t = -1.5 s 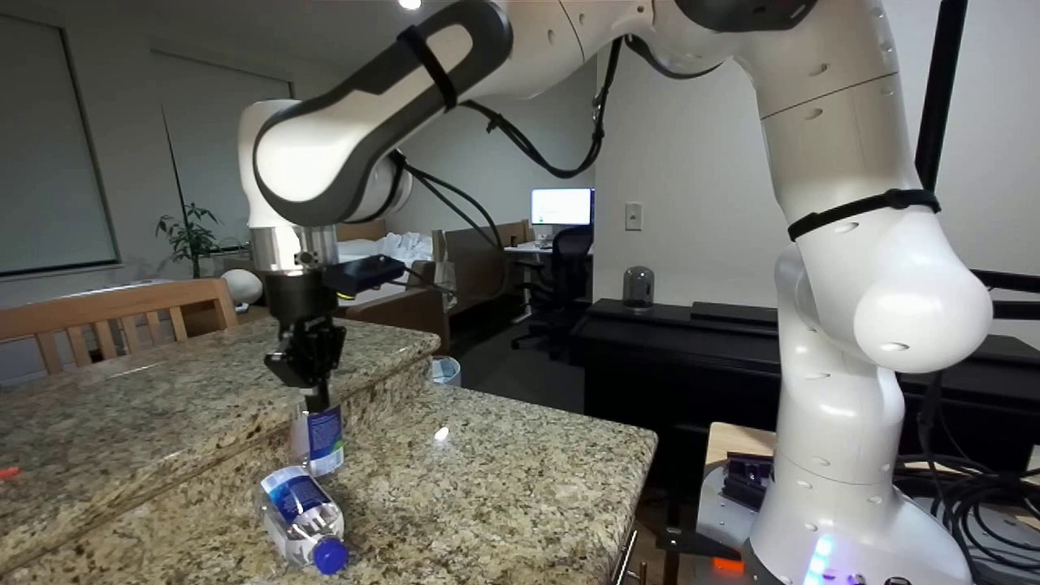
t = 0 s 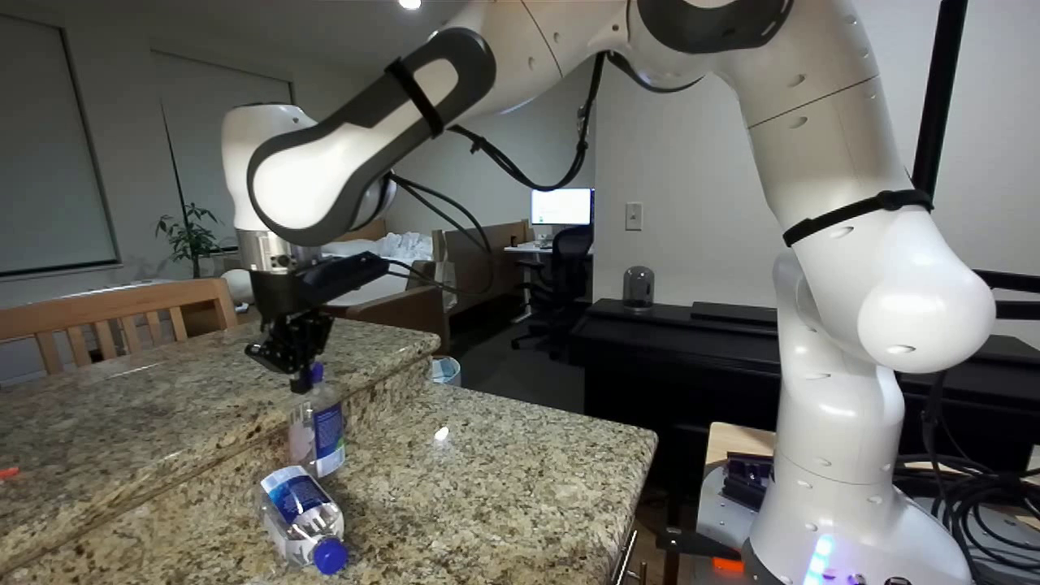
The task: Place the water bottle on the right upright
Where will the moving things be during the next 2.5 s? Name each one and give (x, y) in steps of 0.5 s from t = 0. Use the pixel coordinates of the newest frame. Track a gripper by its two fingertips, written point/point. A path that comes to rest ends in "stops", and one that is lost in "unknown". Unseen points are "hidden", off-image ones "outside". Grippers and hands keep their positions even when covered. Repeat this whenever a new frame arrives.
gripper: (305, 389)/(301, 391) (299, 388)/(296, 391) (296, 389)/(292, 391) (274, 395)/(270, 398) (279, 415)/(273, 420) (379, 378)/(356, 391)

